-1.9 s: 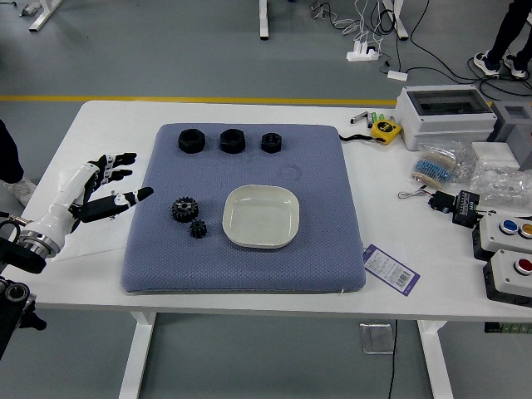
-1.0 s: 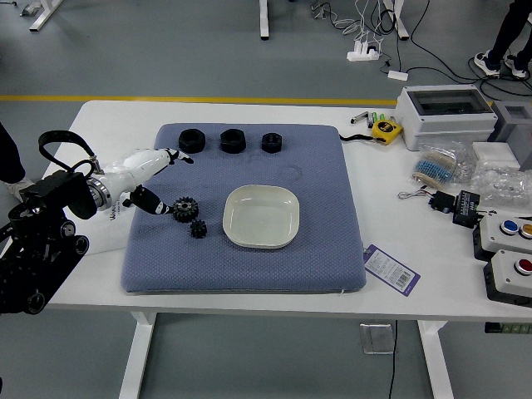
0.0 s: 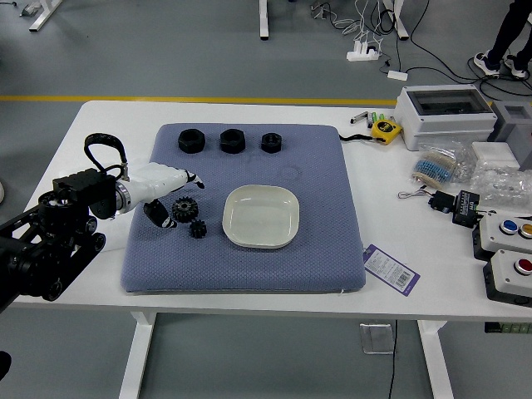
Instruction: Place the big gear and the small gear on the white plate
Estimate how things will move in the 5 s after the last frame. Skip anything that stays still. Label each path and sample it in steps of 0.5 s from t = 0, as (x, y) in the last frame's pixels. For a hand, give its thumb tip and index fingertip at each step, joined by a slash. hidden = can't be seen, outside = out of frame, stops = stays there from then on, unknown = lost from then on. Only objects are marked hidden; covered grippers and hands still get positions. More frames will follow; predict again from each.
big black gear: (185, 209) (185, 209) (185, 210) (186, 212) (203, 197) (241, 198) (260, 203) (255, 214) (252, 220) stops
white and black robot hand: (175, 225)/(203, 186) (176, 227)/(202, 191) (177, 229)/(201, 204) (180, 229)/(199, 206) (197, 214)/(217, 189) (235, 215)/(256, 190) (254, 220)/(275, 194) (257, 215)/(271, 175) (229, 212)/(245, 172) (201, 219)/(220, 186) (193, 223)/(214, 193)

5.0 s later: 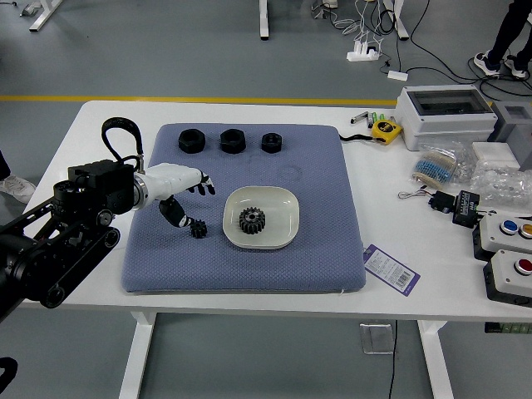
small black gear: (198, 229) (198, 229) (198, 229) (198, 229) (198, 229) (198, 230) (198, 232) (201, 228) (214, 208) (243, 198) (269, 212)
white and black robot hand: (193, 223)/(214, 193) (187, 242)/(216, 200) (194, 242)/(221, 201) (190, 247)/(210, 215) (191, 244)/(207, 222) (194, 241)/(208, 224) (195, 242)/(209, 225) (198, 239)/(210, 222) (212, 220)/(223, 201) (239, 210)/(252, 190) (260, 222)/(276, 201)

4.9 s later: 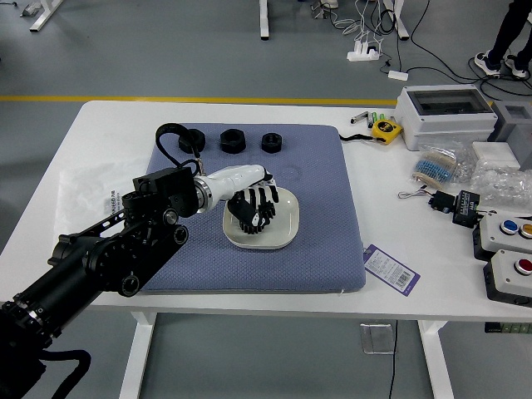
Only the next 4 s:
small black gear: (266, 210) (279, 218) (282, 214) stops
white and black robot hand: (260, 222)/(277, 201) (259, 224)/(274, 198) (263, 205)/(273, 164) (212, 176)/(200, 148) (151, 198)/(140, 181) (139, 186)/(131, 170) (147, 192)/(141, 179) (140, 183)/(135, 175) (127, 170)/(121, 163)

